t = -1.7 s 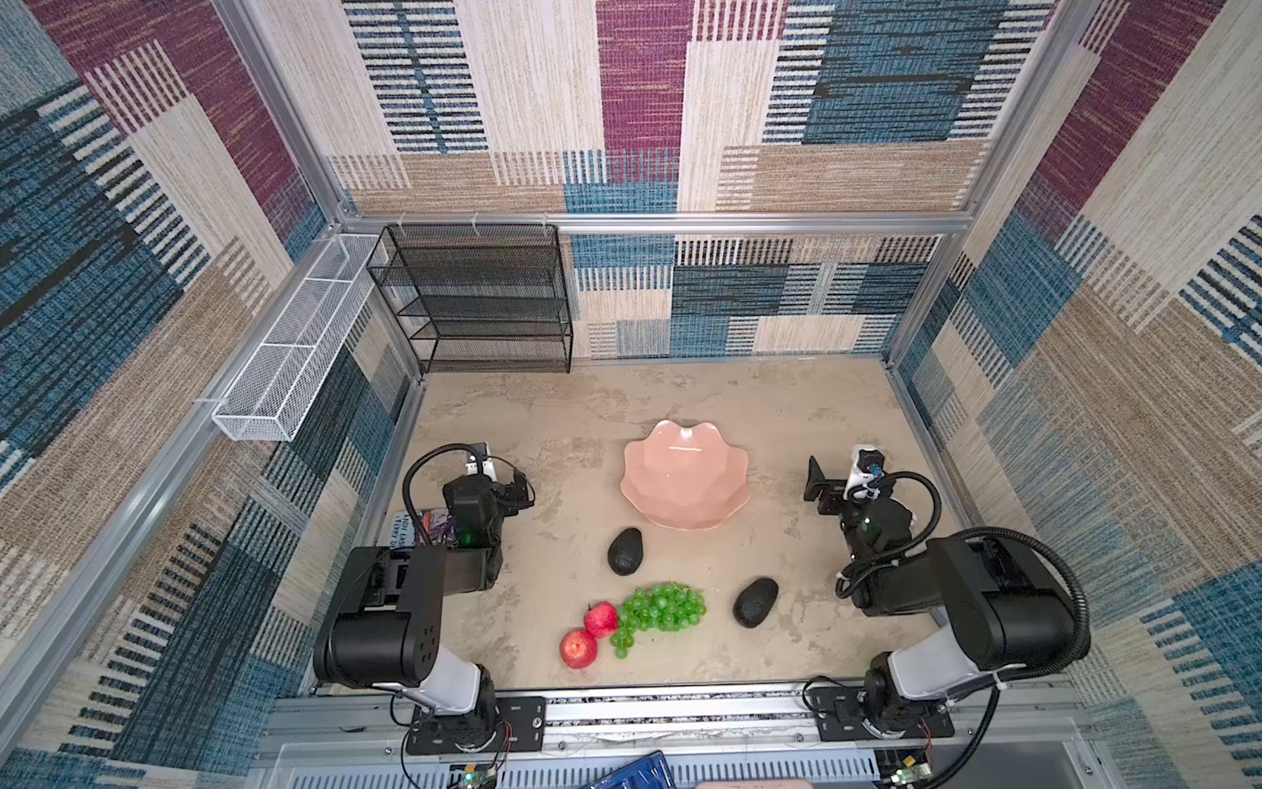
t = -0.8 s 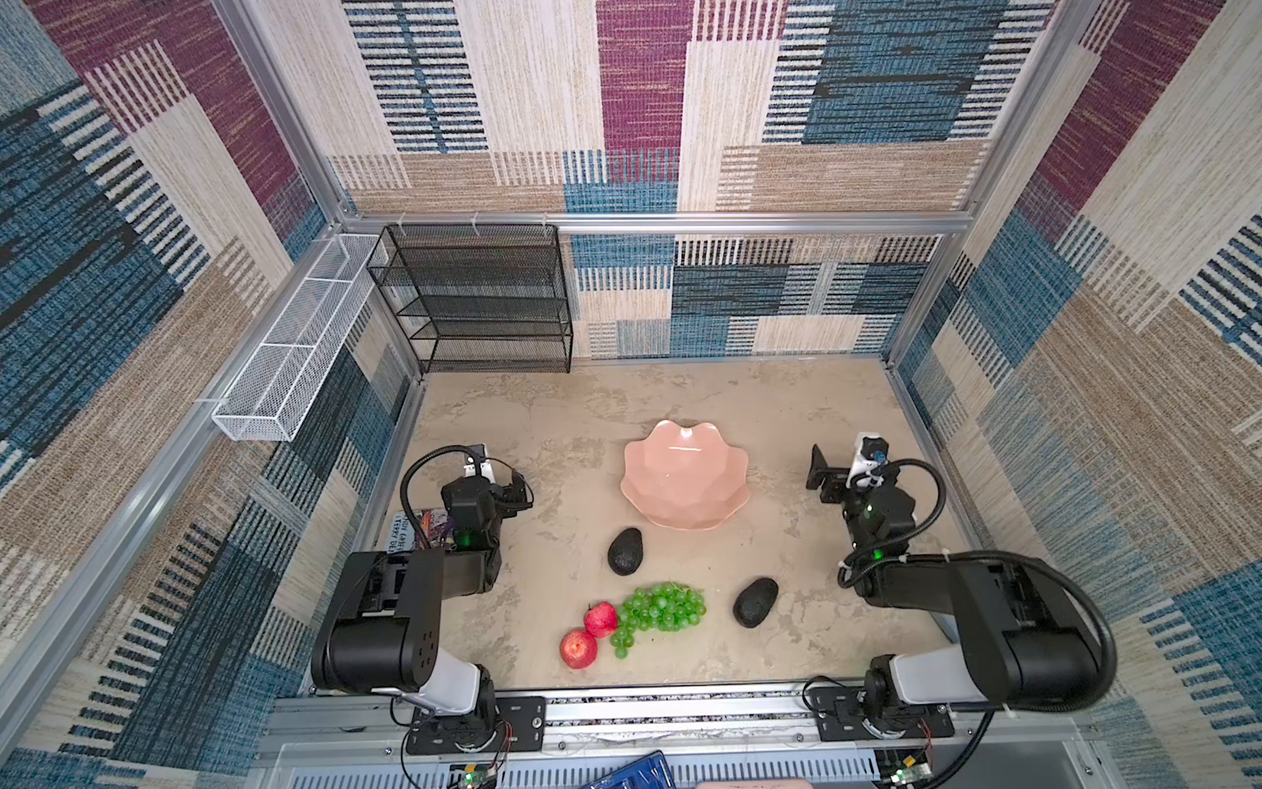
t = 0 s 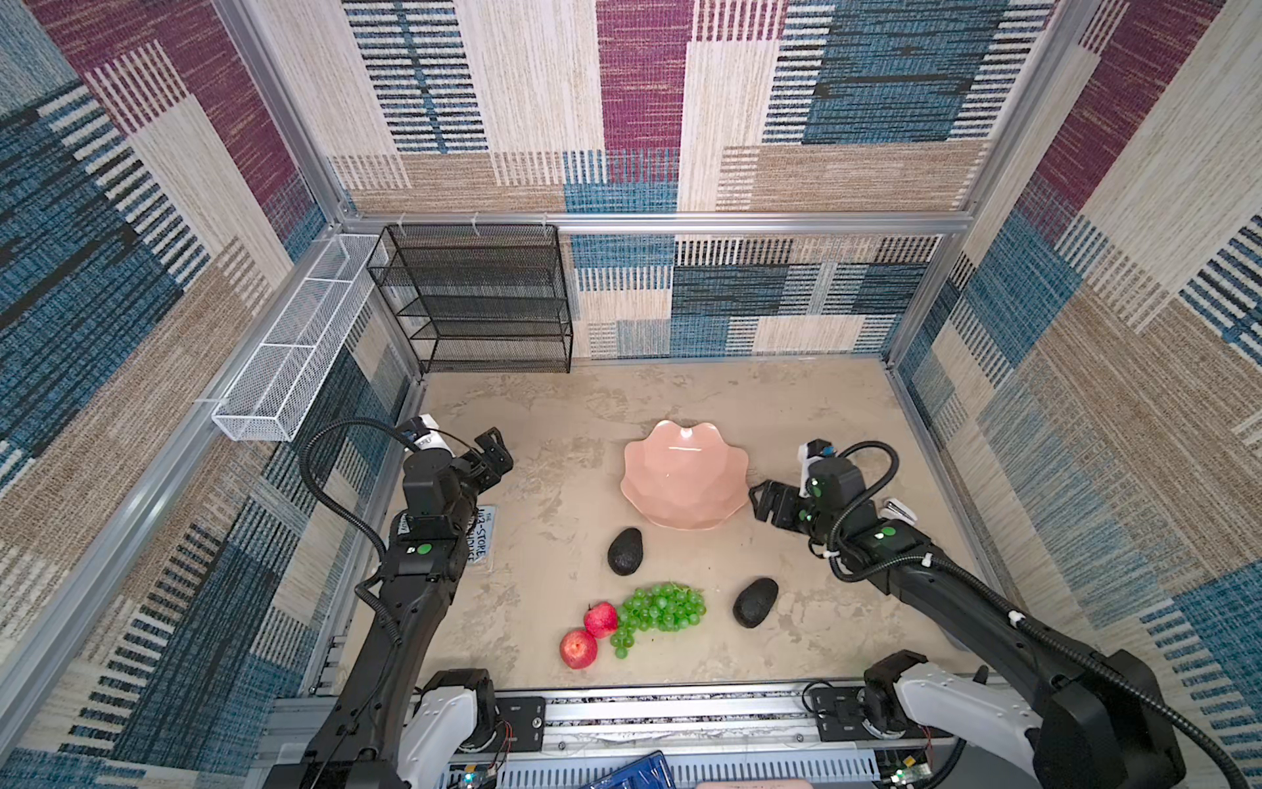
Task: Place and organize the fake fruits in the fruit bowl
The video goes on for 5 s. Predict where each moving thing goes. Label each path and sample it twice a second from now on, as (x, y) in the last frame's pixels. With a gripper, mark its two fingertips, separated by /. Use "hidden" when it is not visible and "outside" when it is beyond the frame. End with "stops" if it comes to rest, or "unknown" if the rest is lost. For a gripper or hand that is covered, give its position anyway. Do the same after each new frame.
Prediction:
dark avocado: (755, 602) (755, 602) (755, 602) (739, 558) (724, 515) (686, 469) (666, 473) stops
robot's left gripper: (454, 457)/(496, 431) (456, 469)/(498, 442) (457, 474)/(498, 446) (456, 478)/(497, 449) (457, 481)/(497, 452) (461, 484)/(502, 455) (470, 509)/(514, 486) (501, 542)/(539, 523) (530, 595)/(575, 587) (546, 633)/(599, 641) (543, 649)/(594, 656)
robot's right gripper: (752, 492)/(793, 503) (743, 569)/(791, 584) (727, 594)/(771, 607) (740, 589)/(766, 597) (708, 498)/(737, 499) (666, 464)/(690, 458) (651, 472)/(673, 466) (645, 478)/(674, 470) (658, 441)/(702, 431) (687, 453)/(733, 445) (697, 451)/(744, 446)

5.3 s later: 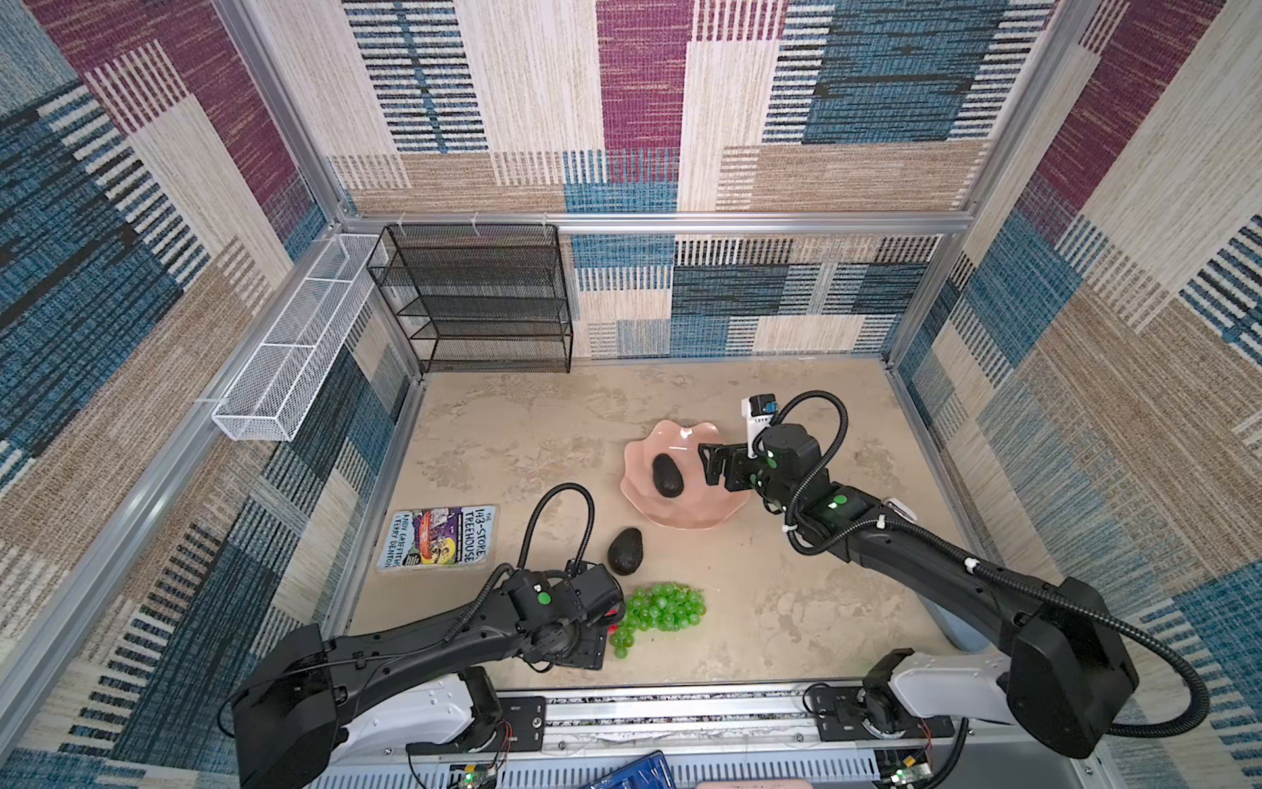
robot's left gripper: (553, 648)/(596, 653) (564, 625)/(593, 627) (640, 534)/(667, 541) (700, 463)/(723, 472) (690, 465)/(712, 473) (682, 464)/(713, 475) (621, 420)/(660, 426) (490, 494)/(530, 474) stops
robot's right gripper: (700, 447)/(747, 442) (702, 448)/(749, 443) (721, 454)/(767, 453) (766, 481)/(810, 489) (764, 487)/(808, 497) (760, 482)/(805, 491) (714, 489)/(757, 481) (598, 579)/(631, 546) (578, 637)/(608, 600) (581, 628)/(600, 606) (615, 517)/(638, 504)

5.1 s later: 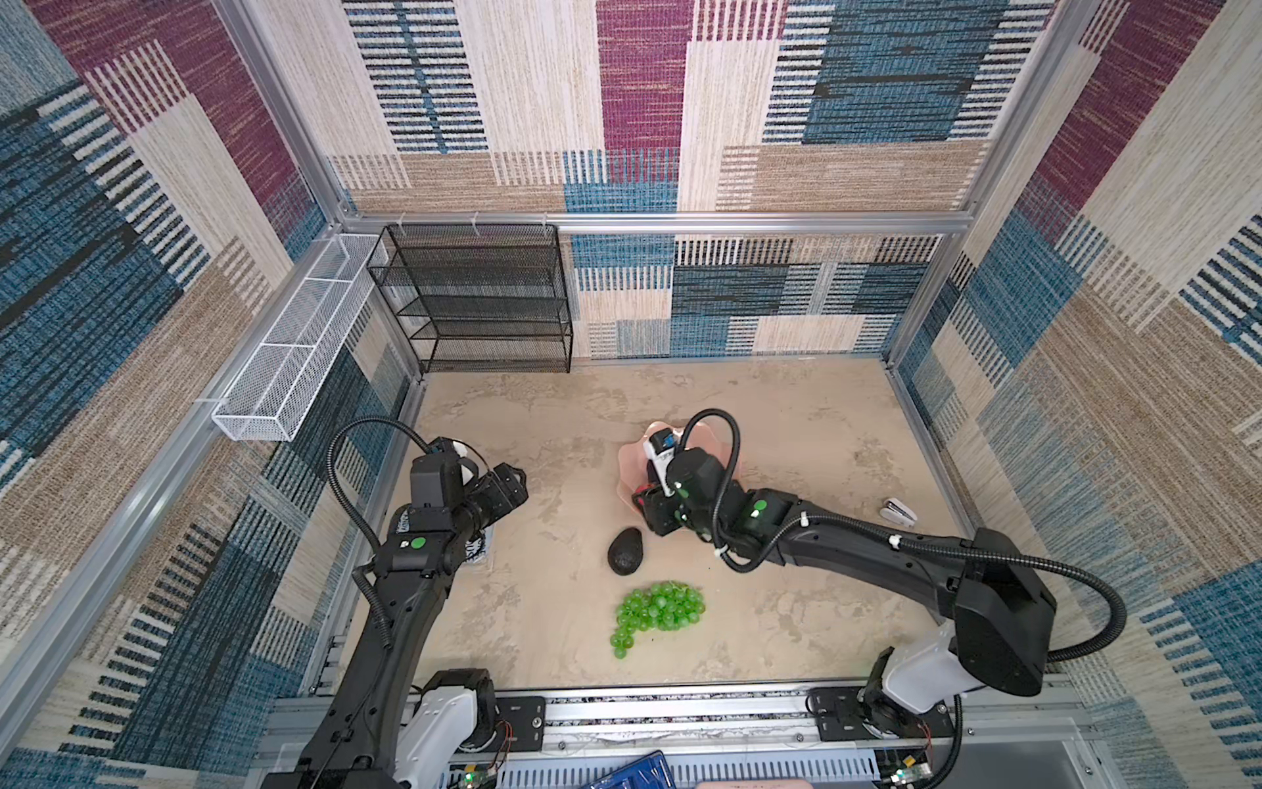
dark avocado: (625, 550) (625, 550) (625, 550) (625, 550) (625, 550) (625, 550) (630, 543) (644, 522) (687, 493) stops
robot's left gripper: (488, 497)/(523, 474) (501, 501)/(535, 479) (510, 505)/(543, 486) (563, 534)/(599, 526) (595, 543)/(635, 549) (608, 543)/(644, 552) (610, 554)/(635, 561) (626, 519)/(651, 531) (682, 480)/(701, 497) (686, 482)/(703, 500) (678, 473)/(702, 497)
robot's right gripper: (634, 499)/(657, 488) (685, 438)/(708, 433) (672, 450)/(698, 445) (678, 421)/(722, 413) (706, 452)/(748, 443) (714, 441)/(757, 432) (716, 443)/(759, 434) (716, 445)/(759, 438) (732, 448)/(773, 442) (741, 450)/(782, 446) (741, 450)/(784, 445)

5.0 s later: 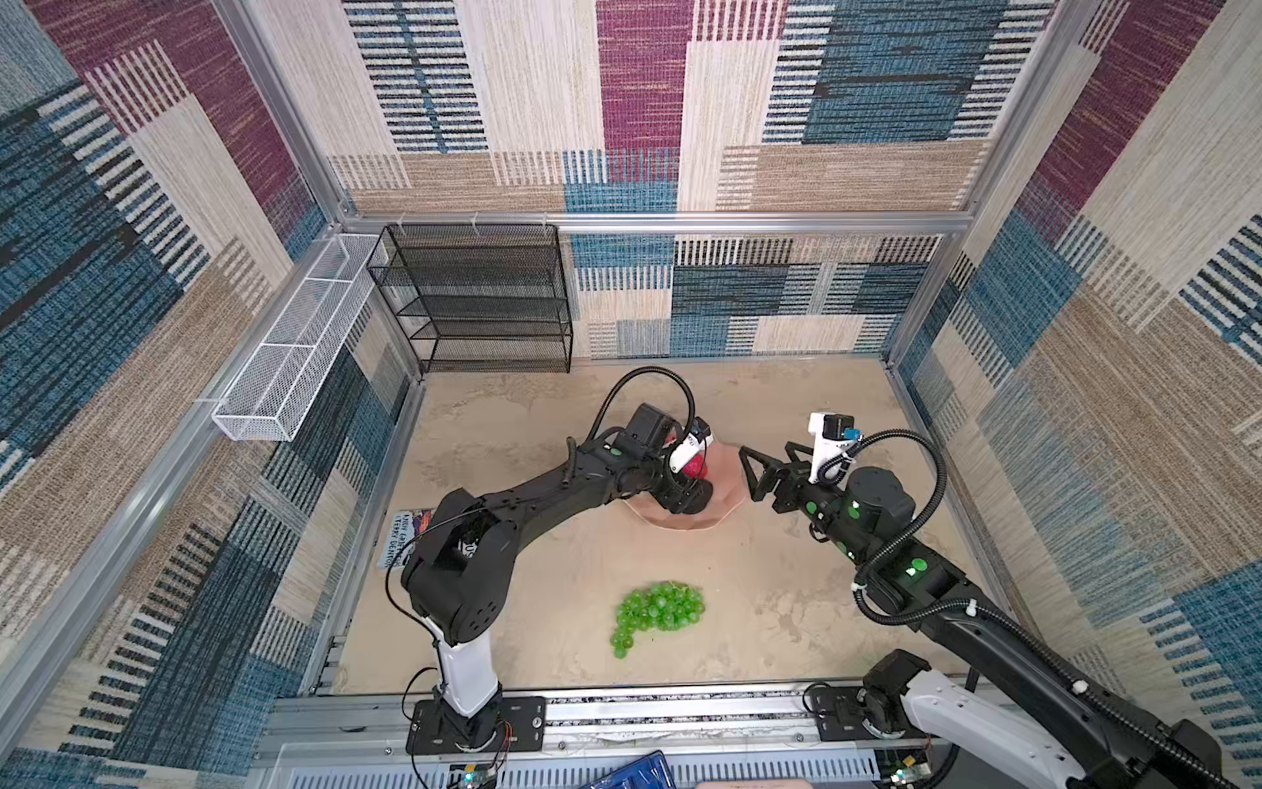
green grape bunch: (657, 613) (657, 613) (657, 613) (655, 614) (650, 606) (641, 579) (670, 488) (706, 452) (714, 462) stops
robot's left gripper: (678, 470)/(702, 496) (587, 434)/(628, 445) (518, 454)/(564, 450) (514, 457)/(561, 451) (512, 458)/(559, 452) (504, 460)/(551, 453) (495, 464)/(543, 456) (492, 465)/(540, 456) (487, 468)/(536, 457) (472, 489)/(523, 476) (458, 514)/(508, 504)
robot's right gripper: (741, 450)/(785, 446) (688, 518)/(726, 490) (656, 604)/(679, 555) (645, 628)/(664, 577) (641, 624)/(655, 589) (636, 597)/(646, 576) (669, 468)/(685, 455) (701, 453)/(719, 447) (700, 463)/(737, 455) (715, 418)/(760, 412) (814, 451)/(869, 460)

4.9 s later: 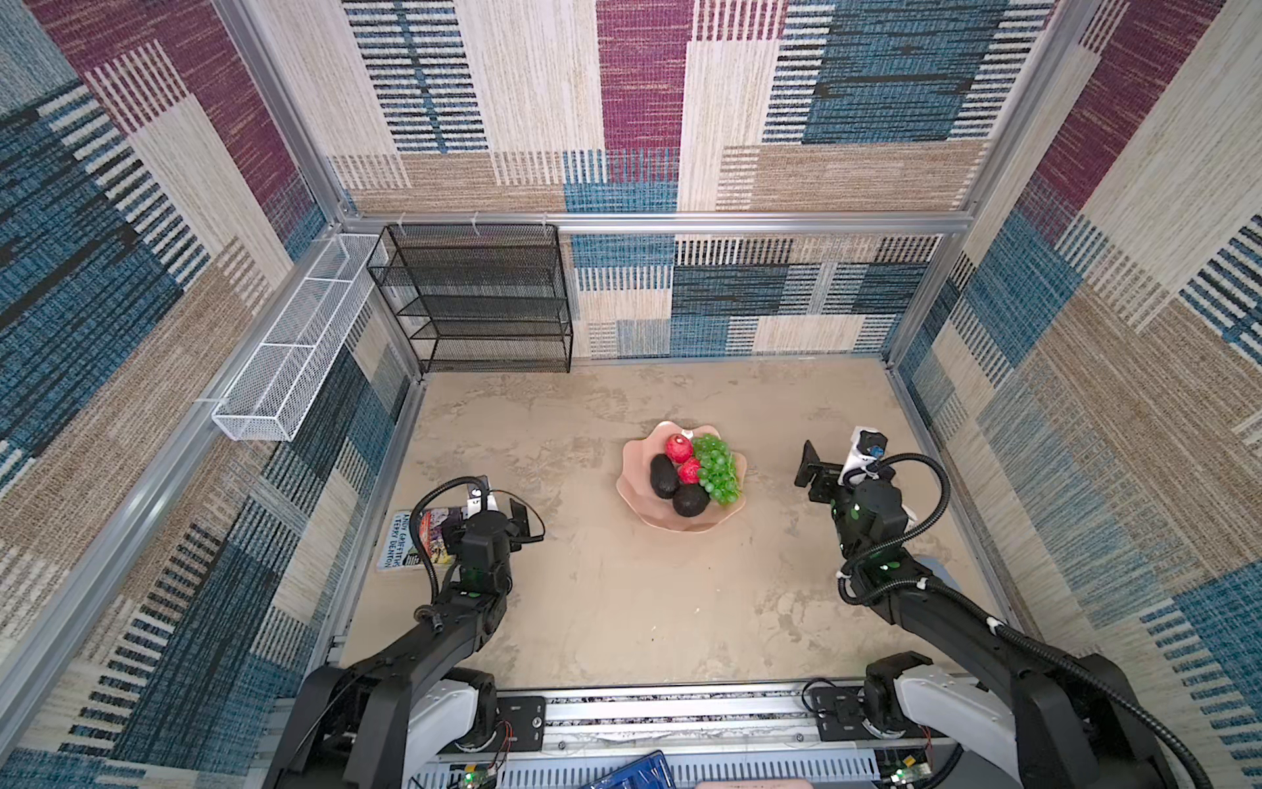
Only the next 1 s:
robot's left gripper: (459, 512)/(511, 502) (464, 481)/(515, 474) (462, 480)/(512, 472)
robot's right gripper: (807, 444)/(861, 451) (824, 465)/(878, 473) (816, 460)/(869, 463)

